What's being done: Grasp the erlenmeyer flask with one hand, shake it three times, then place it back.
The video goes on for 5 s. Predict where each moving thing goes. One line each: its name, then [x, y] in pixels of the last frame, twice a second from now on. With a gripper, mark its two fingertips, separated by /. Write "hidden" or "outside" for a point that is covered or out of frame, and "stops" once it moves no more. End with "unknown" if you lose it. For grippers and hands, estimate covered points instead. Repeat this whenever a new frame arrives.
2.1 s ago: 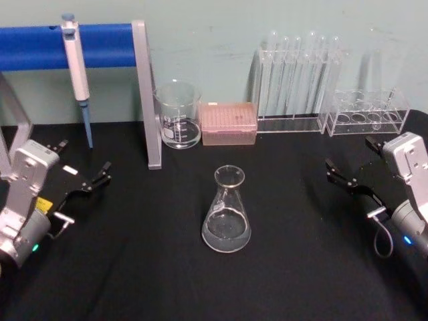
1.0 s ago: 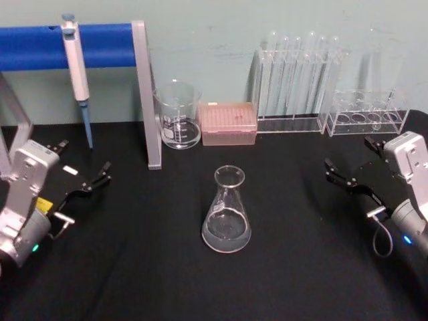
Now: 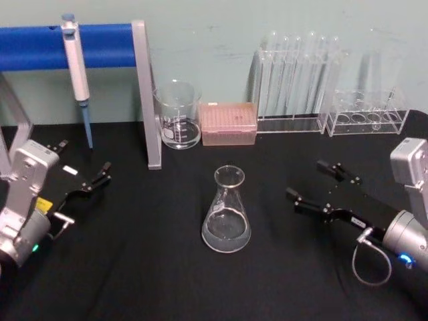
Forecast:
glass erlenmeyer flask: [227, 213] [227, 213] [227, 213] [227, 213] [227, 213] [227, 213] [227, 213] [227, 213] [227, 209] [230, 188] [234, 175]
robot's right gripper: [292, 193]/[322, 166] [261, 207]/[287, 177] [235, 207]/[258, 175] [220, 204]/[243, 172] [213, 203]/[235, 170] [211, 203]/[233, 170] [212, 201]/[232, 171] [217, 193]/[227, 178] [218, 190]/[229, 175] [223, 164]/[234, 149] [228, 150]/[240, 135]

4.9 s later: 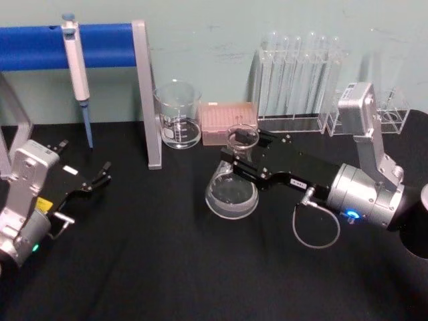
glass erlenmeyer flask: [235, 175] [233, 174] [232, 174] [221, 184] [198, 211] [187, 231] [187, 226] [204, 186] [235, 152] [256, 143] [258, 143]
robot's right gripper: [227, 151]/[239, 136] [229, 147]/[241, 132] [228, 146]/[240, 131] [216, 157]/[227, 141] [188, 189]/[196, 169] [176, 213]/[182, 191] [174, 218]/[179, 195] [194, 160]/[205, 144] [228, 126]/[244, 114] [253, 116]/[270, 107] [255, 115]/[273, 107]

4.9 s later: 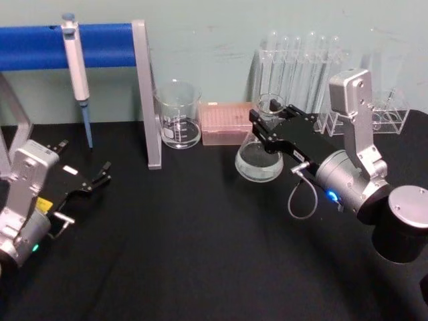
glass erlenmeyer flask: [262, 141] [242, 149] [211, 182] [205, 194] [200, 207] [195, 219] [212, 177] [244, 144] [264, 136] [270, 133] [251, 143]
robot's right gripper: [257, 115]/[274, 107] [237, 123]/[253, 112] [203, 159]/[215, 141] [191, 178]/[200, 158] [186, 201]/[192, 178] [186, 202]/[192, 179] [203, 150]/[216, 134] [240, 116]/[257, 106] [265, 106]/[283, 100] [271, 105]/[289, 99] [247, 115]/[264, 106]

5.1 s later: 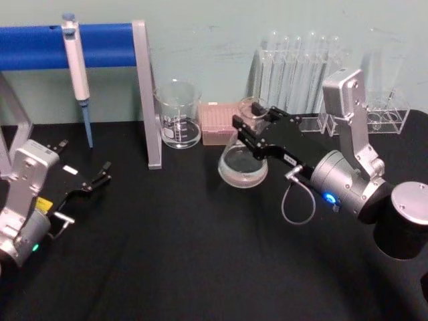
glass erlenmeyer flask: [245, 146] [223, 171] [217, 181] [213, 186] [210, 193] [210, 198] [210, 201] [211, 203] stops
robot's right gripper: [240, 120]/[256, 110] [215, 149]/[227, 134] [208, 159]/[220, 142] [202, 164]/[213, 148] [198, 172]/[209, 157] [199, 177]/[210, 162] [199, 181]/[210, 166] [199, 183]/[210, 168] [199, 184]/[209, 169] [198, 185]/[210, 168] [194, 192]/[215, 162]

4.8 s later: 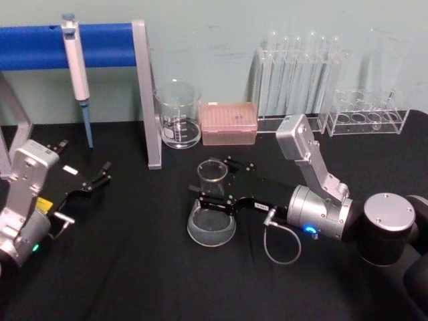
robot's right gripper: [195, 189]/[213, 164] [193, 193]/[216, 161] [209, 205]/[230, 170] [239, 211]/[259, 175] [264, 163]/[293, 137] [278, 135]/[314, 120] [277, 148]/[314, 134] [279, 157]/[315, 142] stops

